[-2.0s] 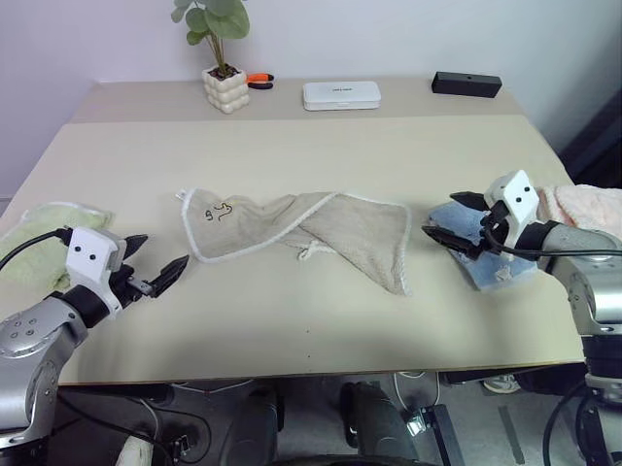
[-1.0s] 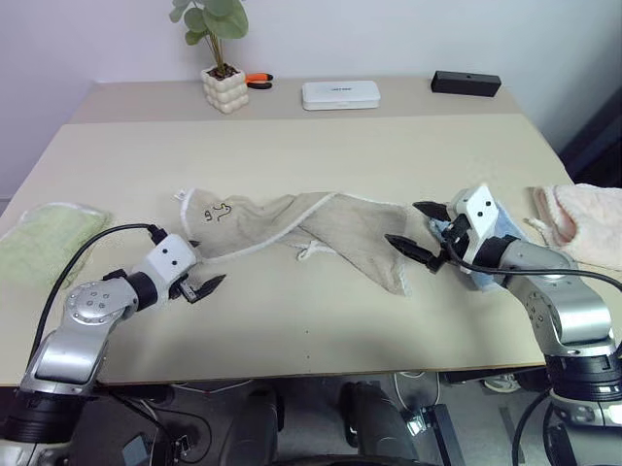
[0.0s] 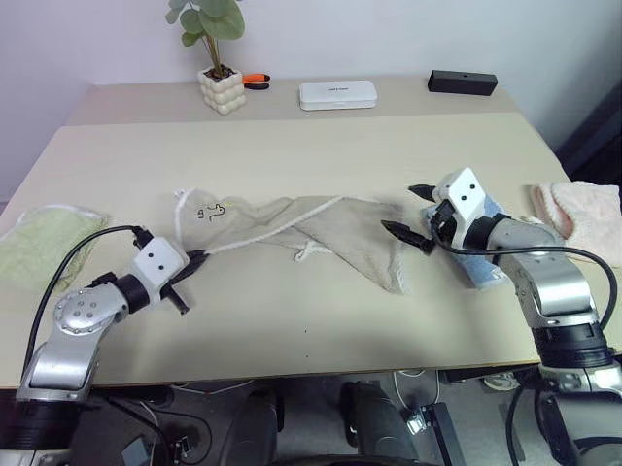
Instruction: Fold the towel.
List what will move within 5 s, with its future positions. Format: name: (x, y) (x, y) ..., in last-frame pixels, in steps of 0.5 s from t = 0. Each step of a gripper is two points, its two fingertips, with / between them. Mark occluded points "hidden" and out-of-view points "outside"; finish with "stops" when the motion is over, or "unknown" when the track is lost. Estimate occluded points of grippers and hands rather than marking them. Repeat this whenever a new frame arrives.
beige towel with white trim: (295, 234) (294, 236) (292, 237) (291, 239) (284, 146) (264, 155) (273, 250) (277, 242) (275, 239) stops
left gripper: (206, 250)/(209, 254) (207, 259)/(210, 263) (208, 269)/(211, 272) (208, 277)/(211, 281) (144, 85)/(147, 89) (118, 158)/(121, 162) (128, 275)/(133, 278) (147, 229)/(152, 232) (158, 219)/(166, 224) (163, 215)/(182, 227) (232, 230)/(251, 251)
right gripper: (407, 187)/(380, 221) (399, 193)/(380, 216) (391, 198)/(381, 212) (385, 203)/(381, 208) (412, 80)/(410, 86) (396, 126)/(392, 132) (408, 250)/(403, 258) (405, 215)/(401, 221) (395, 204)/(389, 212) (399, 208)/(385, 225) (401, 239)/(375, 256)

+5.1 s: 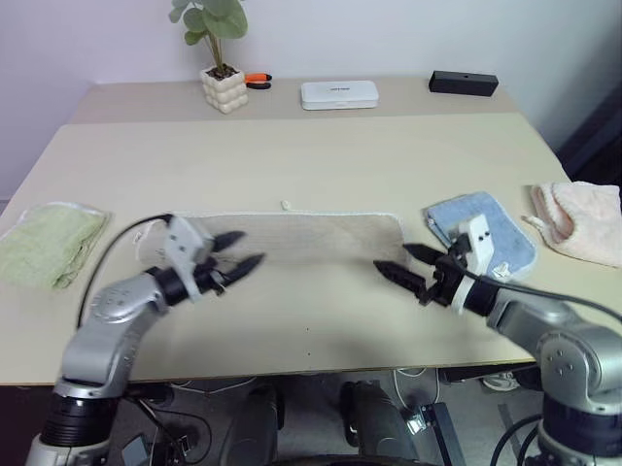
beige towel with white trim: (272, 238) (273, 238) (280, 238) (297, 241) (274, 242) (274, 242) (272, 242) (273, 242) (273, 242) (273, 242) (269, 237)
left gripper: (246, 233)/(265, 255) (301, 255)/(318, 283) (297, 256)/(315, 283) (298, 254)/(317, 281) (296, 259)/(316, 283) (281, 249)/(300, 272) (262, 245)/(284, 265) (262, 249)/(285, 270) (240, 248)/(253, 263) (211, 246)/(213, 255) (219, 216)/(221, 224)
right gripper: (401, 245)/(373, 262) (373, 254)/(375, 263) (400, 242)/(403, 249) (401, 221)/(404, 228) (321, 250)/(317, 254) (326, 221)/(305, 251) (350, 228)/(345, 234) (312, 235)/(308, 240) (306, 222)/(297, 247) (297, 205)/(284, 256) (313, 218)/(298, 267)

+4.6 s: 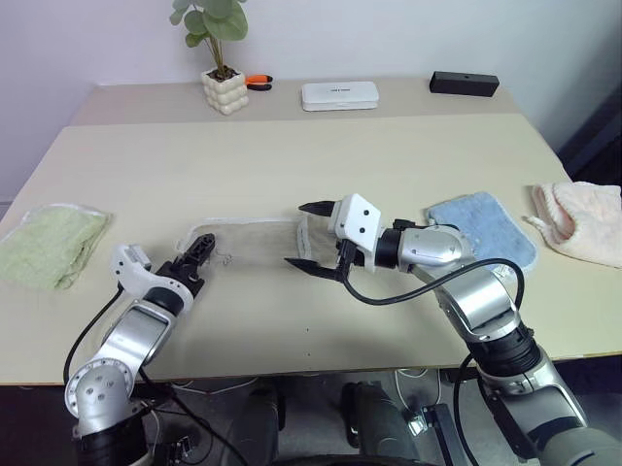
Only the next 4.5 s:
beige towel with white trim: (273, 242) (268, 236) (270, 234) (285, 240) (286, 241) (285, 241) (283, 242) (280, 243) (313, 223) (482, 173)
left gripper: (211, 234)/(212, 245) (221, 211)/(223, 218) (255, 213)/(259, 216) (290, 240)/(300, 248) (264, 217)/(272, 223) (260, 228)/(263, 230) (252, 254)/(255, 256) (238, 270)/(241, 272) (254, 270)/(257, 272) (294, 248)/(296, 249)
right gripper: (297, 207)/(284, 258) (317, 221)/(302, 269) (335, 233)/(316, 277) (347, 230)/(327, 271) (333, 211)/(323, 230) (309, 226)/(306, 231) (302, 244)/(302, 249) (300, 241)/(304, 248) (330, 217)/(332, 223) (496, 164)/(495, 172)

